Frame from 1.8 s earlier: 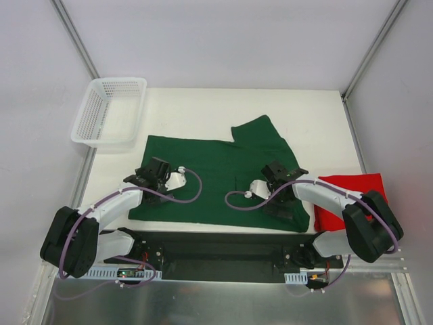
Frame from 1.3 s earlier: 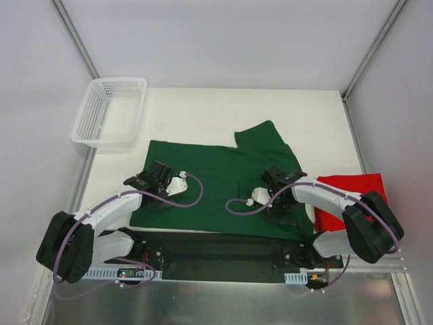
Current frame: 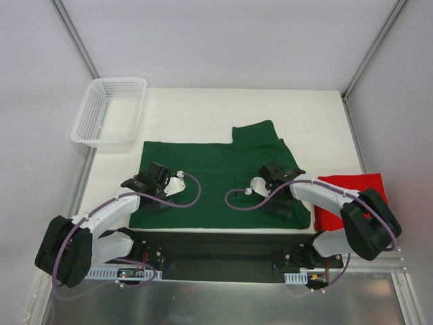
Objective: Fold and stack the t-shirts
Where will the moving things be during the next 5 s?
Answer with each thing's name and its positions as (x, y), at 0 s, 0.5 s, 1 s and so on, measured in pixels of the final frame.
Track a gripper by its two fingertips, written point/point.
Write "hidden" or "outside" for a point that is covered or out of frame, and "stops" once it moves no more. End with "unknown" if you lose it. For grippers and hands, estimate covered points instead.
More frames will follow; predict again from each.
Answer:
robot's left gripper: (140, 183)/(148, 205) (139, 182)/(147, 204) (129, 162)/(143, 183) (137, 145)/(153, 164) (140, 146)/(157, 165) (141, 150)/(157, 169) (141, 154)/(157, 173) stops
robot's right gripper: (288, 210)/(292, 188) (288, 210)/(292, 188) (284, 187)/(292, 164) (276, 139)/(291, 122) (272, 123)/(288, 114) (265, 121)/(277, 114) (264, 124)/(274, 118) (266, 124)/(272, 121) stops

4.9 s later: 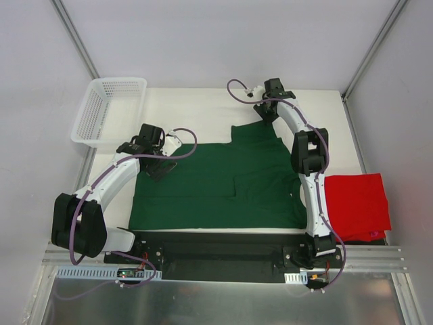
white plastic basket: (110, 113) (110, 113) (110, 113) (109, 112) (108, 112) (108, 112) (108, 112) (109, 111) (118, 106) (132, 97) (136, 92)
robot's left gripper: (142, 156)/(157, 174) (140, 156)/(155, 174) (138, 141)/(153, 158) (141, 138)/(156, 154) (129, 154)/(147, 169) (112, 139)/(134, 153) (119, 117)/(139, 129) (131, 122)/(133, 123) (132, 125)/(134, 127) (131, 125)/(131, 127) (113, 107)/(112, 119)
robot's right gripper: (267, 123)/(270, 121) (268, 122)/(268, 122) (268, 122)/(268, 122) (268, 122)/(268, 122) (268, 122)/(268, 122) (266, 128)/(282, 115) (280, 112)/(299, 99) (292, 126)/(314, 111) (292, 135)/(314, 121) (291, 138)/(313, 124) (290, 142)/(311, 128)

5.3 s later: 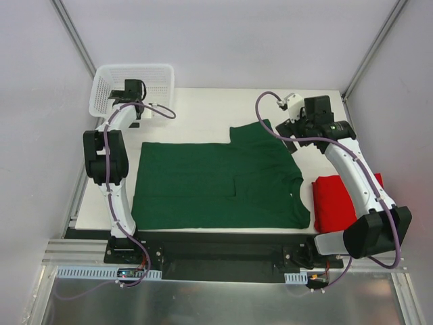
robot's left gripper: (110, 98)/(111, 120) (122, 90)/(131, 114) (126, 143)/(139, 159) (133, 134)/(142, 152) (139, 131)/(141, 151) (142, 127)/(142, 147) (143, 130)/(143, 150) (146, 129)/(146, 148) (145, 130)/(145, 149) (145, 133)/(145, 144) (144, 135)/(144, 143)
robot's right gripper: (289, 144)/(310, 130) (286, 146)/(306, 132) (274, 141)/(291, 127) (271, 148)/(288, 135) (273, 150)/(289, 136) (273, 152)/(289, 138) (272, 154)/(288, 140) stops

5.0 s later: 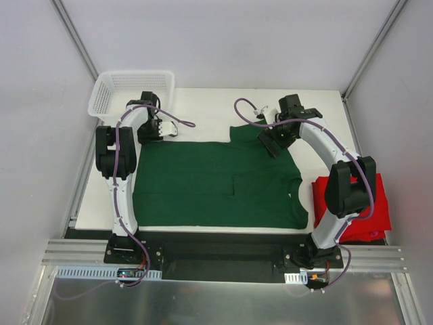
robot's right gripper: (271, 155)/(285, 141) (270, 155)/(285, 141) (271, 155)/(286, 141) (271, 155)/(286, 141) (271, 155)/(286, 141) (271, 152)/(286, 138) (264, 130)/(279, 117) (265, 129)/(278, 117) (265, 122)/(274, 114) (267, 122)/(271, 118) (267, 123)/(267, 122)

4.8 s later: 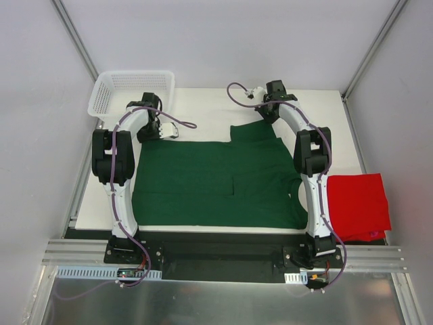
green t-shirt: (222, 180) (222, 180) (222, 180) (222, 180) (222, 179) (222, 178) (222, 177) (222, 176) (222, 175) (222, 171) (221, 166)
robot's left gripper: (143, 141)/(143, 142) (143, 141)/(143, 142) (142, 141)/(142, 142) (142, 142)/(142, 142) (142, 142)/(142, 142) (139, 138)/(140, 138) (139, 137)/(139, 137) (139, 133)/(139, 134) (138, 132)/(138, 133) (136, 131)/(137, 131) (136, 125)/(136, 125)
robot's right gripper: (267, 122)/(268, 121) (267, 122)/(267, 122) (267, 123)/(267, 123) (267, 123)/(267, 123) (267, 112)/(267, 112) (270, 111)/(270, 111) (274, 103)/(274, 103) (275, 104)/(275, 104) (277, 100)/(277, 100) (276, 97)/(276, 97) (277, 93)/(277, 93)

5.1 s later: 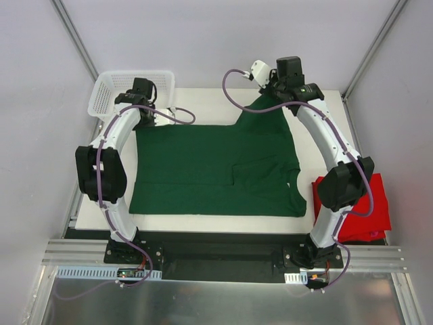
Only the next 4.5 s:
green t-shirt: (221, 165) (221, 167) (221, 169) (221, 172) (221, 176) (221, 178) (221, 180) (220, 182) stops
robot's left gripper: (136, 123)/(136, 124) (136, 128)/(136, 128) (135, 134)/(135, 135) (136, 140)/(136, 140) (135, 141)/(135, 142) (134, 143)/(134, 144) (135, 144)/(135, 145) (135, 146)/(135, 146) (135, 154)/(135, 154) (135, 161)/(135, 162)
robot's right gripper: (277, 90)/(277, 90) (270, 99)/(270, 98) (273, 110)/(273, 110) (276, 119)/(276, 119) (277, 128)/(277, 127) (280, 133)/(280, 133) (285, 139)/(285, 139) (283, 147)/(283, 146) (283, 153)/(283, 152) (282, 157)/(282, 156)

